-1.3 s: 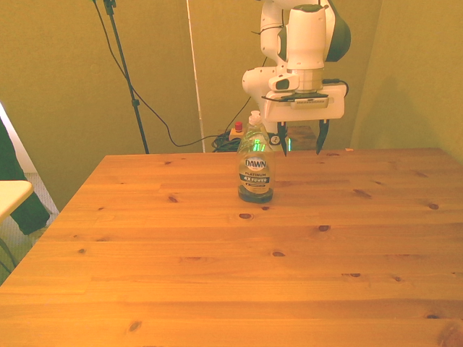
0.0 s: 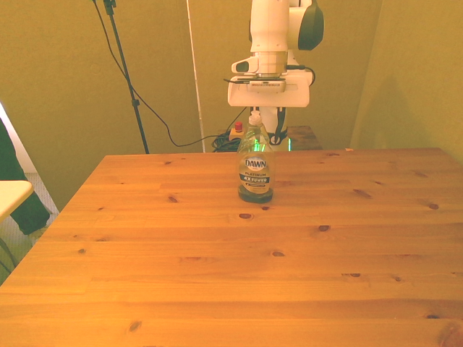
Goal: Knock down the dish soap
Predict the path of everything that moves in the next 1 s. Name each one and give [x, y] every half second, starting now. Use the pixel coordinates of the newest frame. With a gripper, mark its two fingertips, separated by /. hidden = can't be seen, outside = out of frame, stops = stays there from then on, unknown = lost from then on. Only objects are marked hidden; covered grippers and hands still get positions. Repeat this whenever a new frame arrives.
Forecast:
Dawn dish soap bottle: [255, 163] [254, 167] [242, 204]
robot gripper: [255, 141]/[278, 141] [250, 144]/[259, 145] [233, 164]/[237, 164]

